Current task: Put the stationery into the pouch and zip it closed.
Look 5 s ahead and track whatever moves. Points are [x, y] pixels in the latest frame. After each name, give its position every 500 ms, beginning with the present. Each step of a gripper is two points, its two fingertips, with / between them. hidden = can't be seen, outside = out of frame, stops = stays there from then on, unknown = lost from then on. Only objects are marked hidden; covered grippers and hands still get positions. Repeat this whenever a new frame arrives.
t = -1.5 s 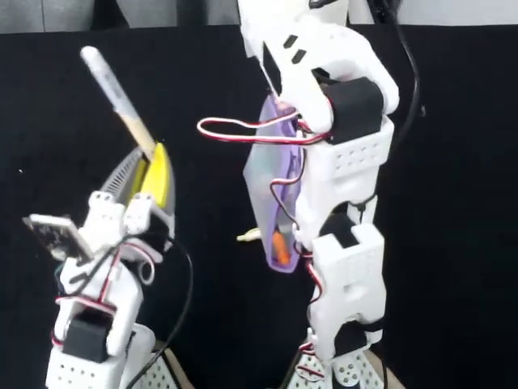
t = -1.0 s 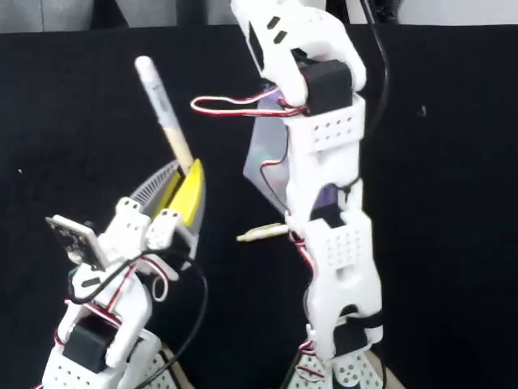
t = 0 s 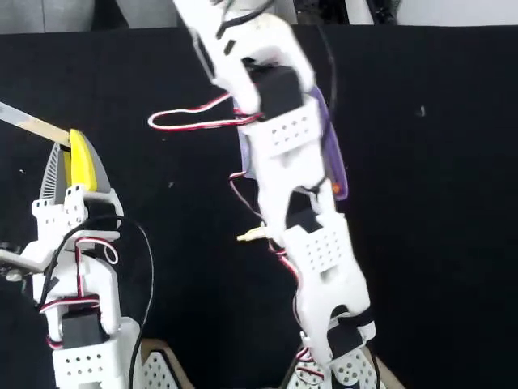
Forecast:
purple mesh zipper pouch: [290, 135] [255, 128] [220, 122] [222, 140] [224, 158] [227, 177] [233, 173] [231, 171] [234, 166] [235, 165] [238, 167]
beige and gray marker: [23, 120] [23, 120] [23, 119] [18, 124] [14, 128] [10, 133] [112, 115] [194, 133] [218, 147] [200, 195] [209, 200]
left gripper: [58, 140]/[74, 130] [59, 141]/[75, 130] [61, 143]/[76, 131] [49, 142]/[66, 130] [38, 140]/[56, 128] [27, 139]/[45, 126] [151, 162]/[175, 160] [202, 172]/[227, 177] [210, 168]/[236, 173] [210, 165]/[239, 170] [187, 166]/[216, 169]

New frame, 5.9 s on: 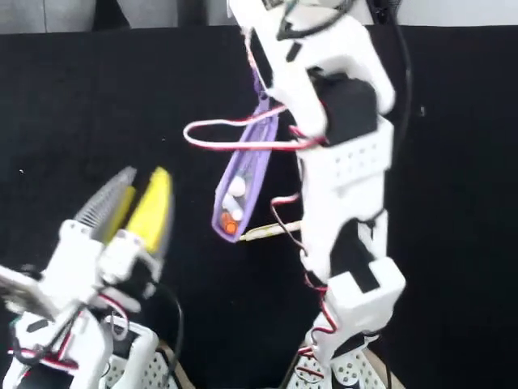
purple mesh zipper pouch: [245, 172] [257, 164] [264, 158] [268, 156] [269, 153] [239, 143] [202, 130] [182, 122] [189, 118] [191, 116] [193, 114]
beige and gray marker: [239, 186] [250, 188] [255, 190] [256, 189] [257, 187] hidden hidden hidden [194, 122] stops
yellow patterned pen: [291, 227] [291, 227] [291, 227] [291, 227] [291, 227] [291, 225] [290, 223] [288, 220] [285, 215] hidden hidden
left gripper: [134, 169]/[162, 169] [214, 223]/[235, 239] [238, 229]/[254, 246] [240, 221]/[256, 237] [271, 218]/[282, 235] [285, 215]/[294, 234] [293, 212]/[300, 234] [298, 208]/[305, 231] [299, 203]/[308, 225] [302, 205]/[311, 225] [303, 209]/[311, 224]

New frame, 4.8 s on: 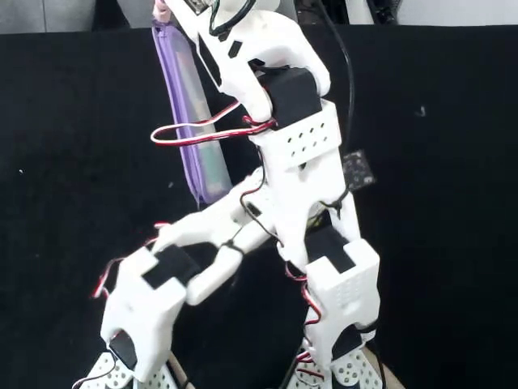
purple mesh zipper pouch: [193, 114] [193, 114] [191, 114] [193, 118] [195, 121] [197, 127] [201, 140] [226, 172] [261, 210] [266, 219] [258, 212]
beige and gray marker: [197, 118] [197, 118] [196, 118] [198, 121] [201, 124] [203, 129] [207, 140] [227, 172] [252, 208] [257, 208] hidden
yellow patterned pen: hidden hidden [269, 222] [222, 196] [175, 170] [117, 154] [69, 152] [69, 149] [73, 148] [75, 148] [70, 151]
left gripper: [303, 207]/[312, 224] [302, 211]/[308, 222] [296, 210]/[303, 221] [236, 182]/[247, 184] [177, 153]/[191, 148] [99, 135]/[118, 125] [33, 132]/[54, 123] [28, 131]/[46, 120] [29, 132]/[45, 119] [28, 133]/[43, 119] [21, 139]/[33, 124]
right gripper: outside outside outside outside outside outside [227, 12]/[238, 10] [270, 48]/[280, 42] [272, 72]/[282, 66] [229, 89]/[238, 81] [159, 137]/[166, 128]

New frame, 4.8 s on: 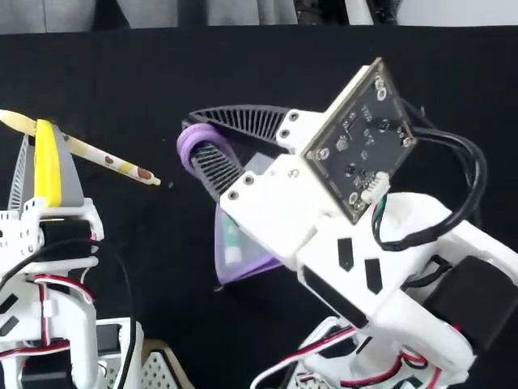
purple mesh zipper pouch: [261, 216] [253, 206] [245, 196] [206, 196] [190, 194] [214, 190] [204, 193] [186, 198] [186, 198] [182, 200] [180, 202]
beige and gray marker: hidden hidden hidden [203, 201] [203, 198] [219, 195] [213, 200] [200, 205] [199, 204] [196, 205] [194, 206]
yellow patterned pen: [77, 148] [59, 154] [42, 160] [57, 155] [61, 147] [91, 147] [122, 149] [113, 145] [114, 146] [127, 152] [158, 186]
left gripper: [27, 135]/[40, 120] [13, 145]/[21, 130] [0, 154]/[2, 140] [0, 151]/[2, 137] [0, 145]/[10, 130] [39, 140]/[59, 128] [74, 137]/[98, 128] [66, 136]/[91, 126] [73, 133]/[96, 124] [95, 132]/[116, 126] [112, 133]/[143, 131]
right gripper: [182, 122]/[190, 113] [124, 160]/[131, 151] [68, 195]/[75, 186] [102, 231]/[107, 219] [161, 242]/[167, 228] [178, 243]/[183, 230] [167, 256]/[172, 244] [164, 262]/[169, 250] stops

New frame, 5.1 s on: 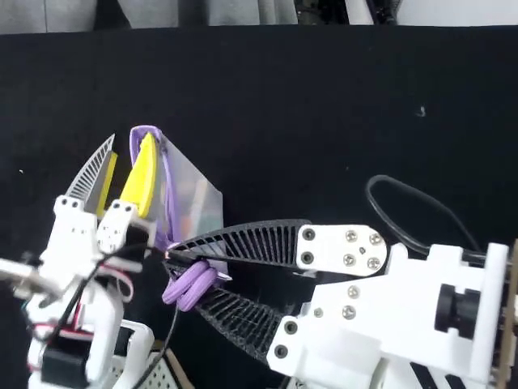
purple mesh zipper pouch: [180, 202] [176, 202] [180, 204] [168, 210] [173, 209] [185, 204] [187, 193] [207, 199] [228, 216] [226, 215] [224, 205]
beige and gray marker: [194, 206] [192, 207] [191, 210] [179, 218] [184, 216] [192, 212] hidden hidden [217, 217] [216, 217] hidden
yellow patterned pen: [168, 198] [171, 208] [176, 210] [167, 215] [174, 213] [184, 211] [186, 203] hidden [224, 212] hidden hidden
left gripper: [114, 134]/[150, 133] [39, 177]/[86, 177] [85, 213]/[125, 215] [131, 245]/[165, 257] [144, 256]/[176, 272] [169, 254]/[198, 275] [169, 227]/[197, 244] [134, 212]/[164, 221] [142, 248]/[172, 267] [159, 257]/[186, 280] [190, 272]/[213, 301]
right gripper: [163, 262]/[168, 250] [176, 236]/[181, 224] [188, 195]/[194, 183] [179, 166]/[185, 155] [199, 154]/[206, 145] [197, 153]/[203, 144] [219, 167]/[226, 159] [229, 172]/[236, 163] [221, 167]/[229, 159] [160, 123]/[167, 114] [140, 101]/[148, 92]

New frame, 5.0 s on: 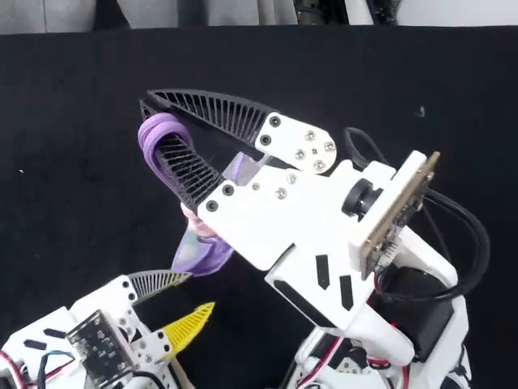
purple mesh zipper pouch: [223, 204] [222, 203] [220, 203] [219, 202] [213, 199] [208, 199] [202, 205] [169, 195] [169, 192] [163, 195] [159, 198]
left gripper: [193, 273]/[215, 302] [194, 265]/[218, 294] [195, 251]/[222, 279] [196, 237]/[225, 264] [192, 223]/[226, 242] [182, 216]/[202, 222] [174, 224]/[190, 229] [147, 206]/[160, 210] [145, 203]/[159, 207] [132, 203]/[147, 207] [128, 203]/[142, 207]
right gripper: [139, 100]/[147, 91] [139, 99]/[147, 90] [139, 99]/[147, 90] [139, 99]/[147, 90] [138, 99]/[146, 91] [167, 80]/[175, 71] [301, 9]/[312, 8] [324, 0]/[336, 0] outside outside outside

